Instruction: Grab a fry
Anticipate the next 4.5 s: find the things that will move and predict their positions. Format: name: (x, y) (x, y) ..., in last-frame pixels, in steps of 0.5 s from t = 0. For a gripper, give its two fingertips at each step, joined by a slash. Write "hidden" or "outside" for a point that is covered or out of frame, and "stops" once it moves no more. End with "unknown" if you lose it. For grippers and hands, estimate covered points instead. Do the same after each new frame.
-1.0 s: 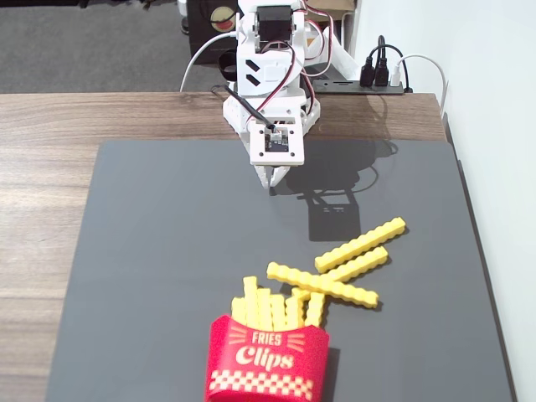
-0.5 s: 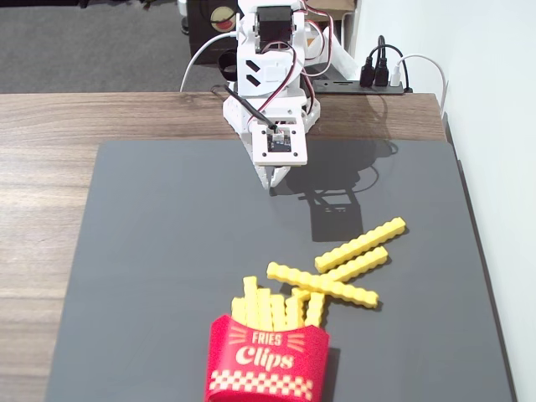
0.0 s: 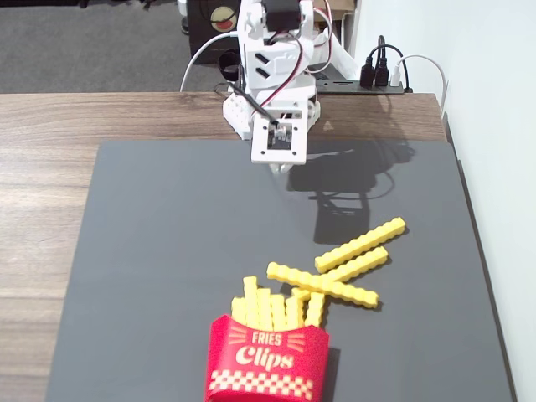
yellow crinkle fry: (360, 244) (360, 244) (360, 244) (360, 244) (360, 244) (360, 244) (359, 244) (337, 226) (282, 199) (270, 206)
gripper: (278, 173)/(278, 173) (311, 164)/(311, 164) (339, 173)/(339, 173) (359, 194)/(380, 205) (374, 215)/(397, 227) (374, 225)/(393, 236) (375, 226)/(380, 229) (352, 205)/(357, 208) (289, 167)/(295, 169) (273, 160)/(279, 160)

